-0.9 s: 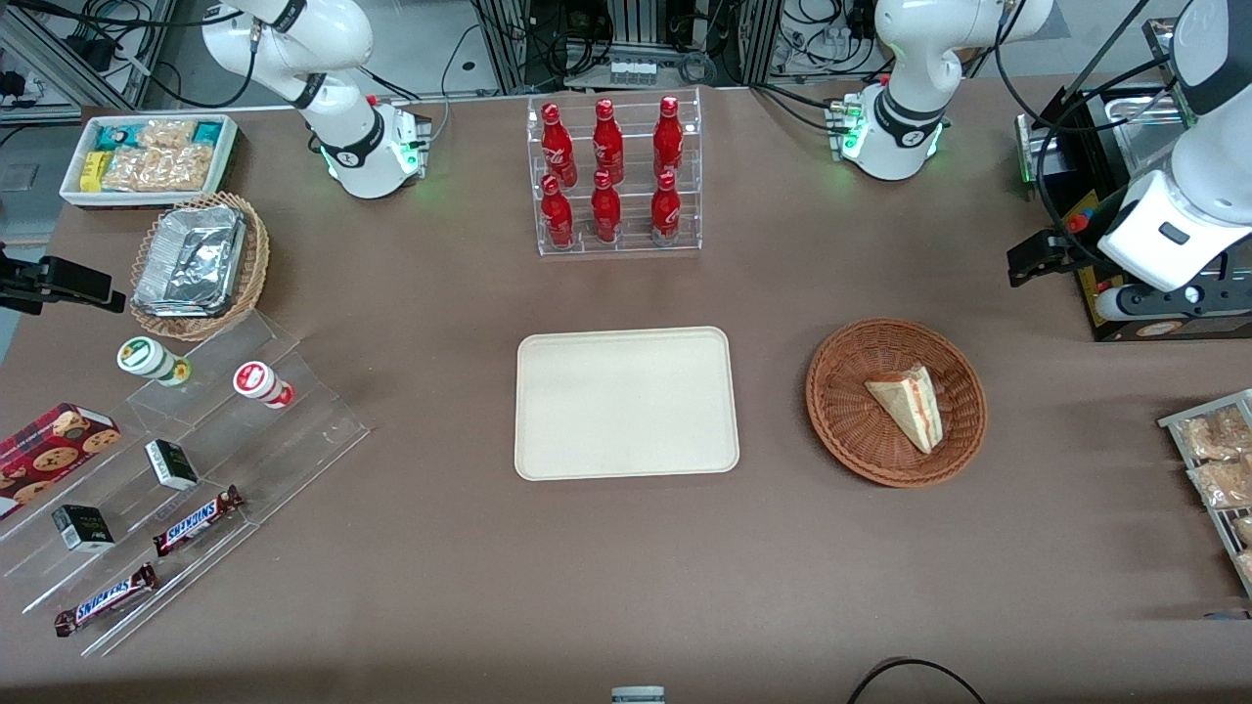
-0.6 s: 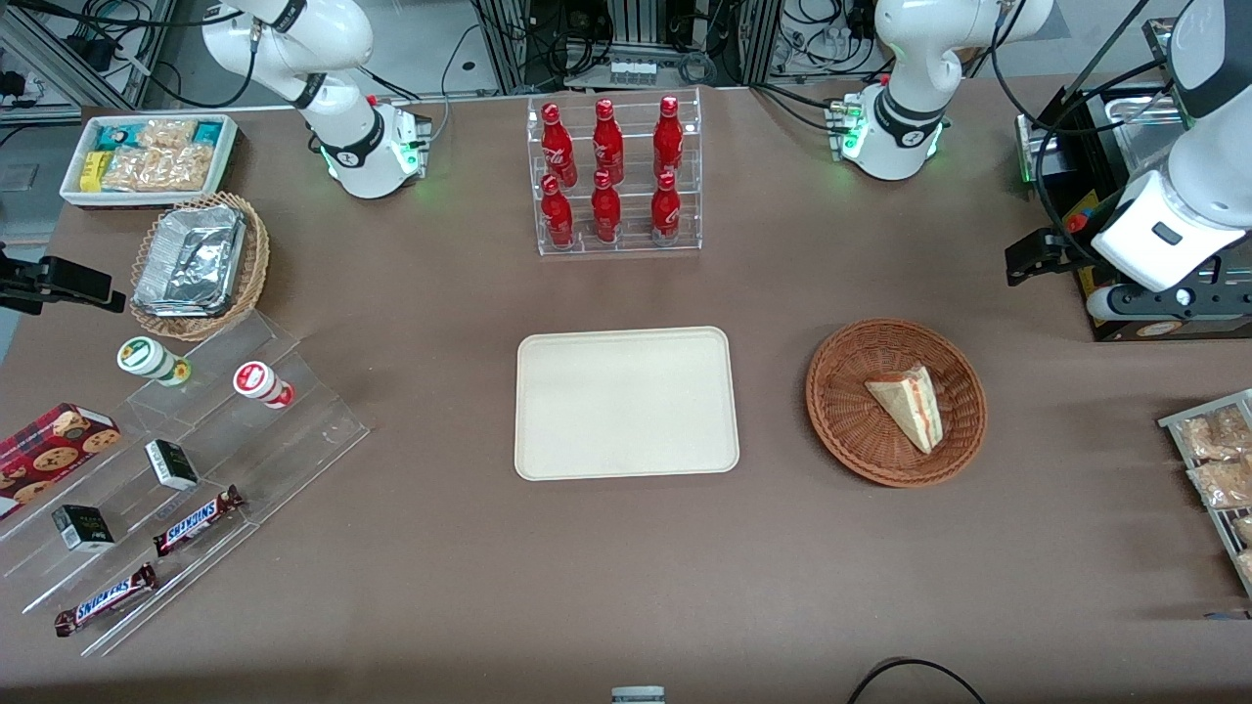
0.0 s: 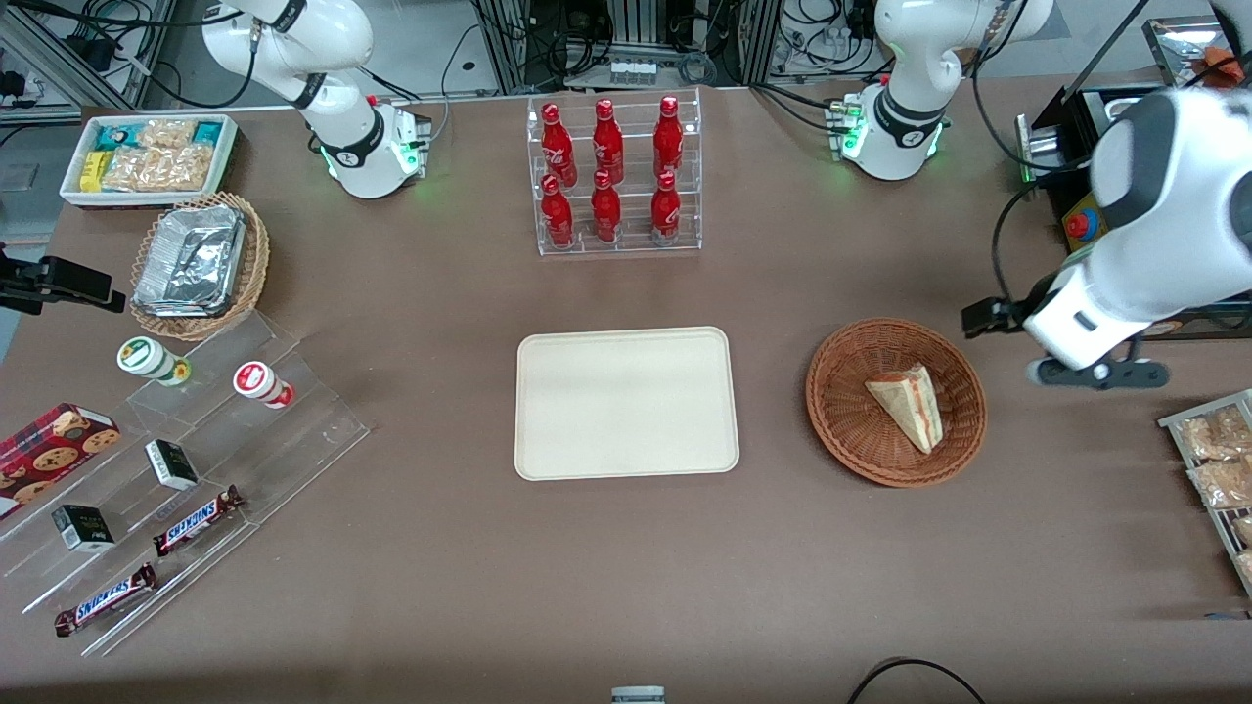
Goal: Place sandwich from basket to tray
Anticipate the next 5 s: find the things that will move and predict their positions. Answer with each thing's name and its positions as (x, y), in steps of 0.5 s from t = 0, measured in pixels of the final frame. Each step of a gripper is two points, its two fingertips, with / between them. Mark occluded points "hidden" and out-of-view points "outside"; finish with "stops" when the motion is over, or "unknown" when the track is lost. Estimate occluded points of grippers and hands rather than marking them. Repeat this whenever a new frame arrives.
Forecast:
triangular sandwich: (908, 405) (908, 405) (908, 405) (909, 407) (910, 409) (911, 410) (892, 412) (815, 417) (738, 422) (640, 403) (638, 403)
gripper: (969, 333)/(1039, 334) (925, 363)/(986, 365) (914, 381)/(967, 364) (899, 399)/(937, 365) (890, 402)/(927, 369) (894, 399)/(915, 380) (907, 394)/(917, 388) (837, 395)/(846, 392) (730, 392)/(739, 390) (633, 375)/(642, 373) (627, 376)/(635, 373)

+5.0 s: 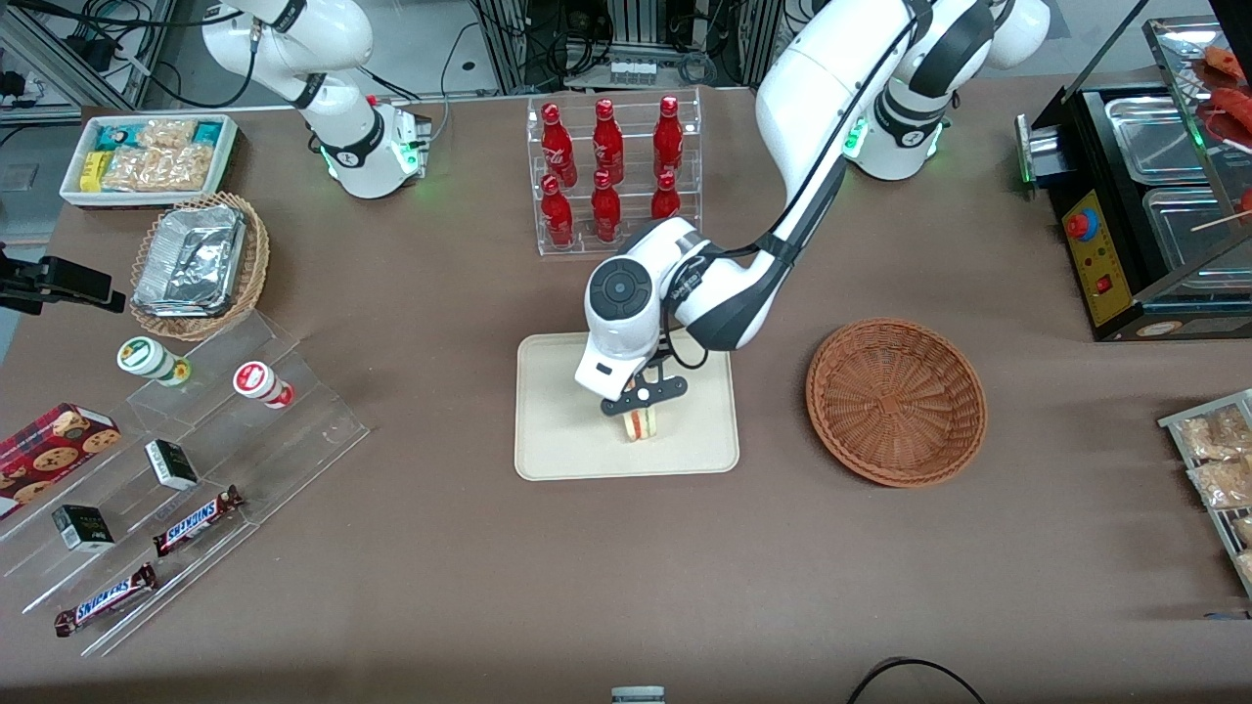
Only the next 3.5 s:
gripper: (627, 376)/(635, 373) (628, 380)/(636, 377) (620, 389)/(650, 379) (608, 384)/(661, 365) (630, 384)/(688, 365) (719, 409)/(782, 391) (847, 423)/(915, 408) (942, 362)/(1016, 358)

